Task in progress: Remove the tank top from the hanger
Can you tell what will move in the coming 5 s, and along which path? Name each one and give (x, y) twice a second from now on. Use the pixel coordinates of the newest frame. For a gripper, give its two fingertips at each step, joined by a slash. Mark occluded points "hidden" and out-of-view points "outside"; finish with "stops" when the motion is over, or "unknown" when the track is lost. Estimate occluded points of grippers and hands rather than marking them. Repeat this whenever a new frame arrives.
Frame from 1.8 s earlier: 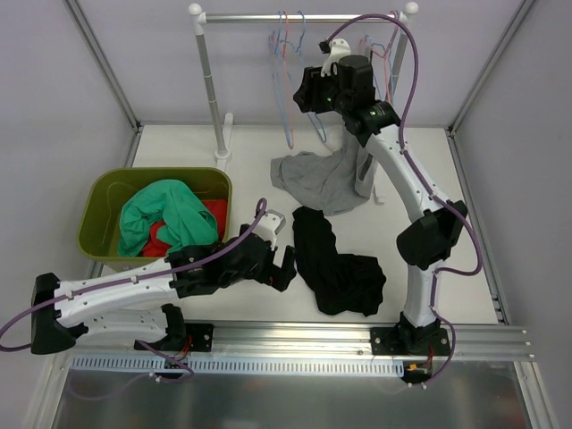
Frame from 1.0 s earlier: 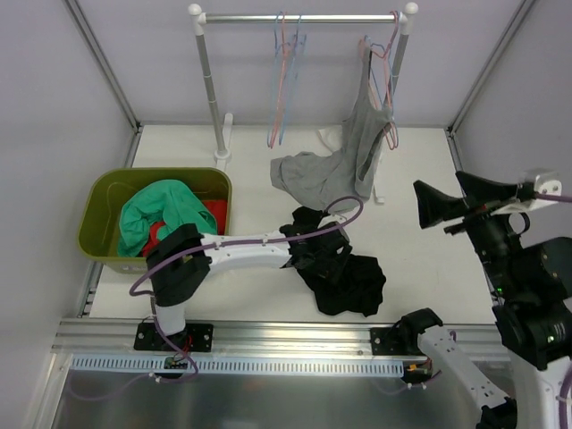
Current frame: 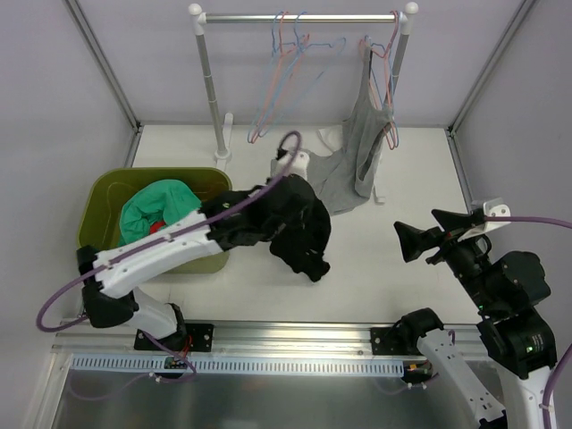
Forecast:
black tank top: (299, 231) (204, 175) (179, 202) stops
gray tank top: (338, 161) (338, 161) (338, 161) (338, 161) (338, 161) (338, 161) (337, 161) (335, 161) (332, 158) (331, 150) (336, 169)
pink wire hanger: (382, 82) (382, 82) (382, 82) (382, 82) (382, 82) (382, 82) (381, 82) (375, 81) (366, 79) (368, 75) (375, 118)
robot's left gripper: (296, 205)/(297, 206) (177, 132)/(178, 132) (156, 184)/(158, 183) (171, 215)/(173, 214) (127, 191)/(154, 167) (144, 220)/(176, 208) (148, 225)/(179, 213) (148, 225)/(180, 213) (151, 224)/(183, 213) (176, 210)/(205, 210) (205, 172)/(231, 179)
robot's right gripper: (397, 221)/(434, 210) (399, 221)/(436, 209) (393, 221)/(428, 208) (386, 223)/(419, 208) (380, 174)/(414, 166) (371, 104)/(392, 100) (378, 101)/(385, 99) (372, 95)/(377, 94) (367, 90)/(367, 90) (370, 78)/(370, 78) (372, 137)/(372, 137)

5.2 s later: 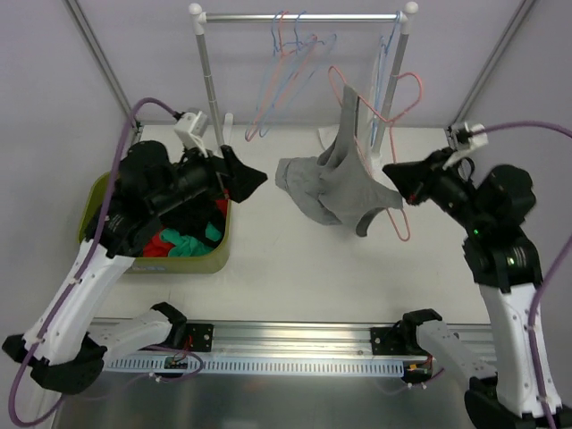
gray tank top: (340, 181) (357, 216) (355, 235) (354, 234) (353, 234) (347, 230) (344, 240) (348, 269) (346, 274) stops
pink wire hanger: (379, 143) (411, 176) (408, 191) (407, 189) (404, 188) (394, 201) (393, 194) (420, 128) (396, 100) (360, 85) (339, 74)
robot's left gripper: (239, 165)/(266, 174) (330, 134)/(361, 169) (358, 130)/(379, 150) (360, 132)/(371, 142) (357, 136)/(365, 144) (323, 113)/(324, 114) (300, 127)/(301, 127) (361, 247)/(362, 248) (300, 248)/(324, 259) (257, 231)/(289, 245) (239, 237)/(271, 251)
robot's right gripper: (387, 165)/(387, 165) (422, 218)/(422, 217) (418, 222)/(418, 222) (416, 220)/(416, 220) (414, 217)/(414, 217) (406, 226)/(407, 225) (401, 239)/(401, 239) (417, 168)/(417, 168) (399, 151)/(399, 151) (361, 98)/(361, 98) (331, 88)/(331, 88)

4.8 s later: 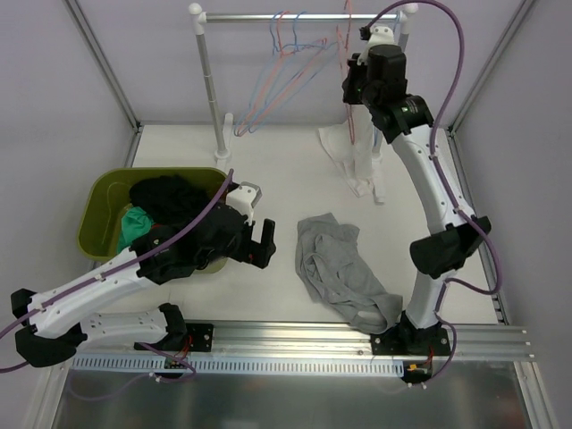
gray tank top: (343, 273) (343, 273) (343, 273) (343, 273) (345, 277) (330, 255) (273, 207) (201, 212) (191, 229) (190, 224) (187, 220)
pink wire hanger: (348, 73) (325, 76) (312, 77) (310, 78) (310, 78) (311, 78) stops
robot's left gripper: (242, 234)/(275, 248) (238, 241)/(270, 255) (263, 245)/(294, 259) (309, 251)/(337, 265) (336, 267)/(360, 285) (322, 270)/(324, 272) (247, 157)/(250, 158) (164, 178)/(167, 178) (189, 233)/(191, 232) (166, 210)/(194, 189) (150, 208)/(184, 203)
robot's right gripper: (346, 84)/(346, 84) (312, 92)/(312, 92) (324, 111)/(353, 109) (398, 179)/(435, 171) (396, 215)/(432, 206) (396, 221)/(431, 212) (394, 220)/(429, 211) (386, 218)/(420, 208) (375, 219)/(407, 208) (361, 205)/(392, 195) (381, 108)/(411, 109)

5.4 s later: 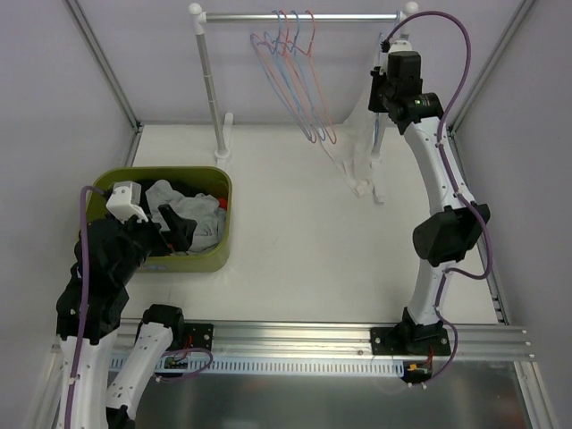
white tank top: (357, 139) (358, 135) (367, 148) (367, 186) (367, 224) (366, 233) (364, 230) (354, 226) (358, 249) (351, 264) (347, 264)
blue wire hanger: (382, 80) (387, 72) (403, 96) (405, 148) (406, 201) (405, 215) (402, 214) (398, 219) (430, 157) (431, 139) (395, 127)
robot's left gripper: (160, 223)/(194, 220) (171, 226)/(203, 224) (192, 193)/(220, 196) (289, 161)/(315, 177) (338, 143)/(351, 154) (345, 144)/(356, 155) (350, 146)/(350, 147) (301, 135)/(301, 135) (355, 214)/(356, 215) (344, 258)/(344, 258) (308, 234)/(334, 250)
robot's right gripper: (373, 99)/(376, 99) (380, 87)/(380, 87) (393, 121)/(393, 121) (402, 221)/(402, 221) (398, 247)/(398, 247) (394, 247)/(394, 247) (390, 246)/(390, 246) (386, 259)/(386, 259) (403, 191)/(403, 191) (403, 167)/(403, 167) (379, 158)/(379, 158)

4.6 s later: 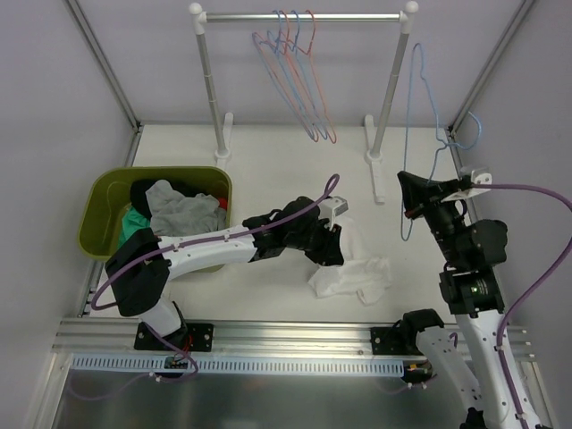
white tank top: (349, 265) (347, 264) (347, 264) (347, 264) (347, 264) (347, 264) (347, 264) (348, 258) (297, 222) (233, 178) (190, 222)
blue wire hanger: (427, 141) (390, 125) (353, 69) (343, 68) (337, 71) stops
robot's left gripper: (339, 258)/(343, 260) (302, 231)/(329, 247) (271, 247)/(296, 264) (267, 254)/(293, 270) (269, 255)/(295, 271) (299, 252)/(326, 267) (346, 265)/(367, 288) (359, 264)/(367, 272) (324, 239)/(325, 240) (225, 162)/(227, 162) (187, 212)/(188, 211)
robot's right gripper: (400, 171)/(400, 171) (376, 148)/(376, 148) (345, 94)/(345, 94) (322, 99)/(322, 99) (319, 100)/(337, 96) (377, 134)/(411, 129) (399, 215)/(436, 204) (398, 226)/(434, 213) (406, 229)/(444, 218) (410, 229)/(449, 218) (404, 226)/(442, 213)

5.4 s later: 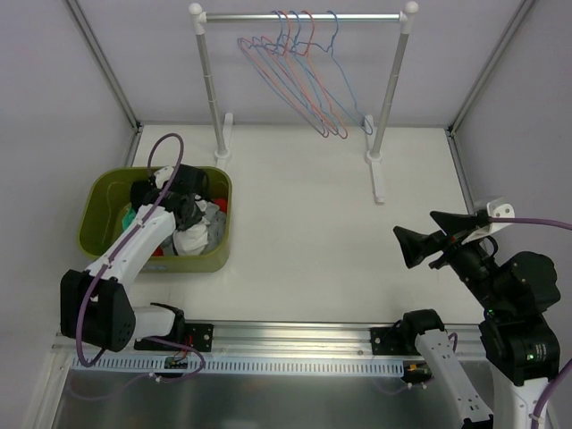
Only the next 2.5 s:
white tank top: (190, 232) (189, 220) stops
robot's left gripper: (188, 223)/(191, 221) (157, 194)/(191, 177) (131, 203)/(171, 194) (131, 233)/(170, 225) (145, 236)/(182, 230) (147, 235)/(183, 229)
robot's right gripper: (397, 226)/(432, 212) (391, 218)/(426, 206) (412, 223)/(451, 223) (422, 239)/(463, 241) (423, 241)/(465, 243) (420, 238)/(460, 239)

